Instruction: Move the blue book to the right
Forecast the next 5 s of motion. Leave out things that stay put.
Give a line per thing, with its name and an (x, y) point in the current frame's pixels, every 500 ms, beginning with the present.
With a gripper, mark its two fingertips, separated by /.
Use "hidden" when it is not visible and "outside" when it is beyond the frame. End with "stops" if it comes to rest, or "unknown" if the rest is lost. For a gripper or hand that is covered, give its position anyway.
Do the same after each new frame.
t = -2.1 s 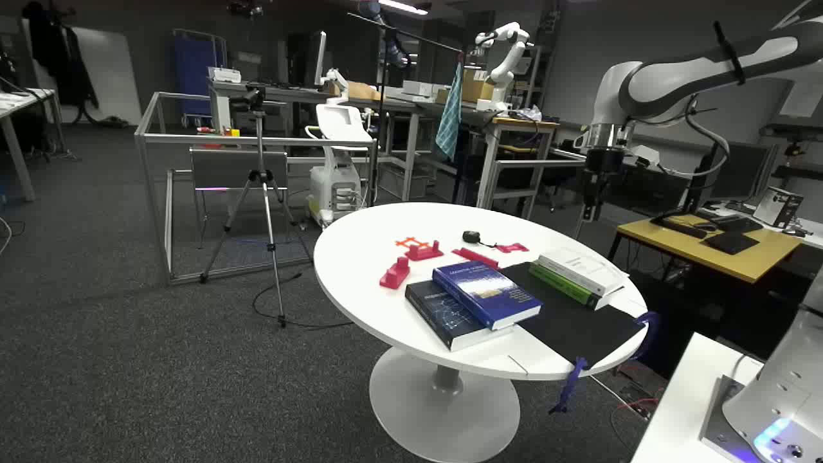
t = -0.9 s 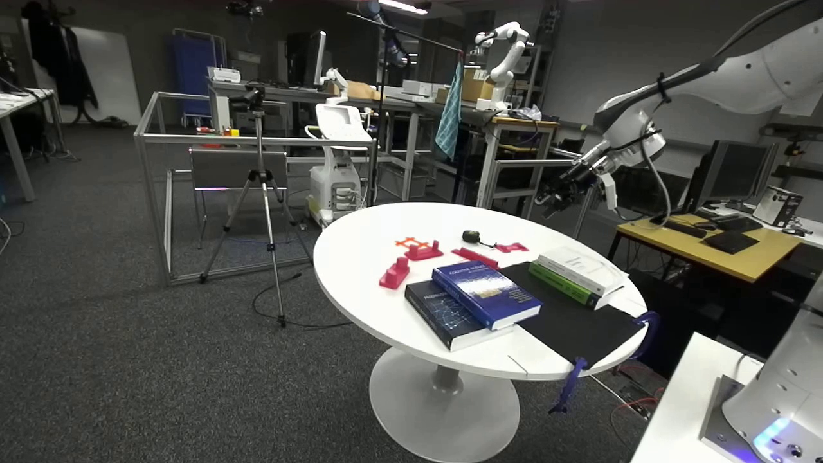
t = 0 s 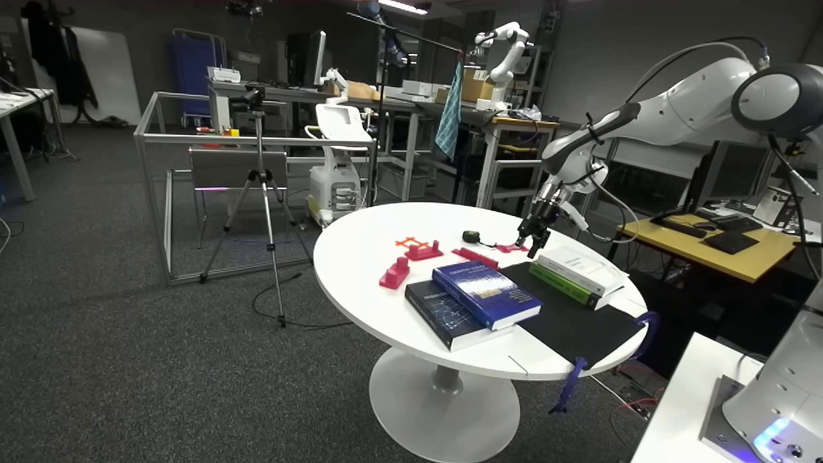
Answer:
gripper: (530, 258)/(518, 250) (528, 260)/(517, 252) (520, 265)/(508, 250) (517, 278)/(506, 261) (512, 278)/(503, 259) (510, 275)/(503, 256) (508, 280)/(504, 261) (508, 286)/(503, 267) (507, 288)/(502, 268) (505, 291)/(501, 271) (502, 293)/(499, 274)

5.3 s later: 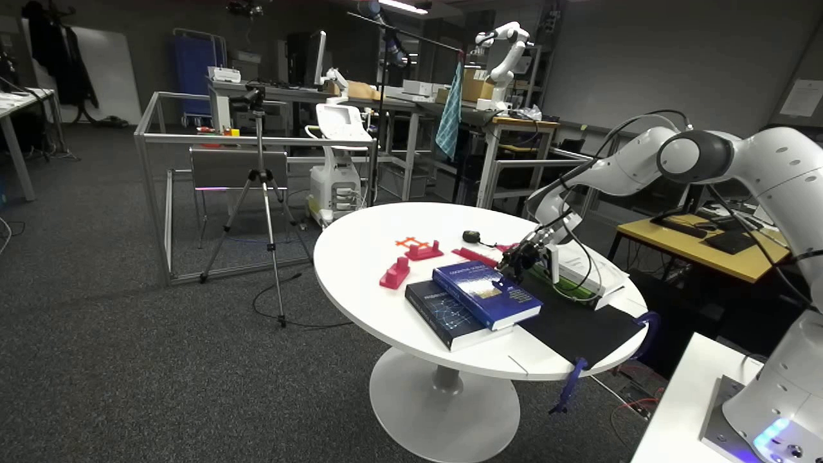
blue book: (486, 293) (485, 293) (484, 293) (485, 285) (488, 280) (492, 280) (496, 279) (501, 276) (507, 273) (514, 264) (522, 250)
gripper: (501, 293)/(497, 274) (494, 289)/(493, 272) (491, 287)/(491, 277) (488, 270)/(489, 262) (491, 265)/(492, 257) (496, 265)/(496, 256) (500, 261)/(500, 251) (503, 260)/(502, 250) (509, 260)/(508, 250) (518, 248)/(518, 237) (527, 235)/(527, 224)

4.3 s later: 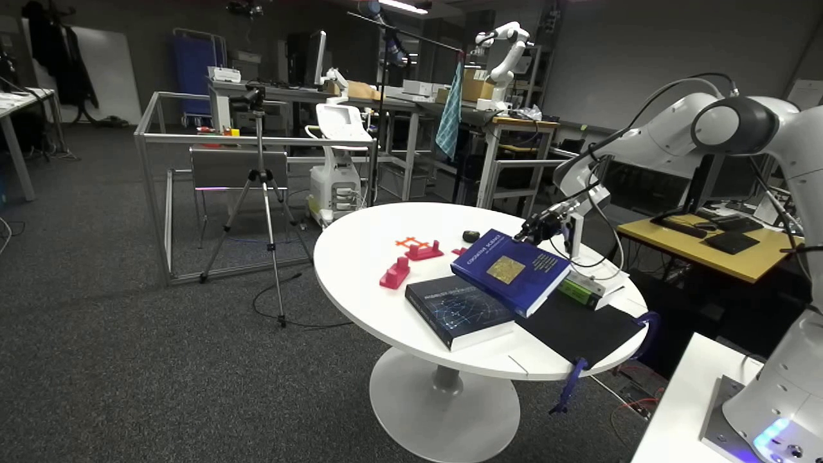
blue book: (511, 271) (519, 257) (527, 243) (540, 235) (559, 232) (577, 229) (582, 230) (585, 231) (586, 238) stops
gripper: (515, 255)/(514, 244) (522, 241)/(523, 230) (531, 229)/(532, 218) (543, 220)/(543, 209) (564, 218)/(564, 208) (582, 217)/(582, 206) (590, 215)/(590, 205) (590, 217)/(589, 208) (591, 223)/(590, 214) stops

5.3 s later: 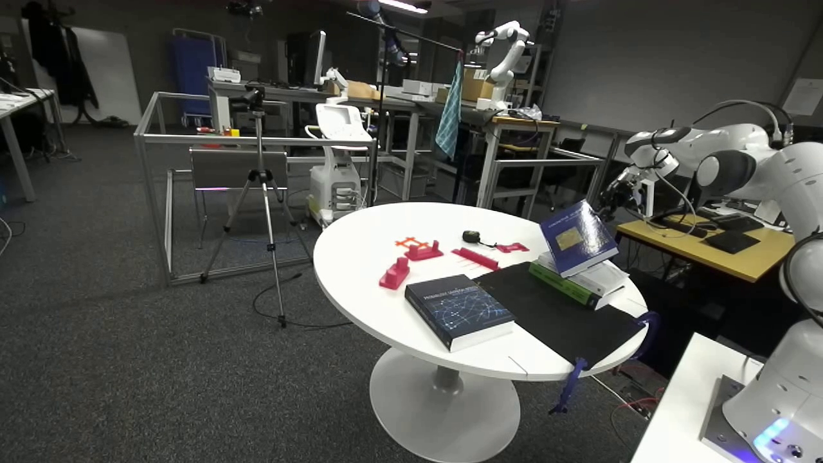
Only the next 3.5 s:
blue book: (579, 239) (576, 248) (573, 256) stops
gripper: (596, 225)/(595, 216) (602, 223)/(602, 208) (608, 210)/(610, 188) (605, 200)/(607, 179) (597, 173)/(596, 154) (593, 147)/(589, 133) (588, 132)/(582, 125) (586, 130)/(580, 126)

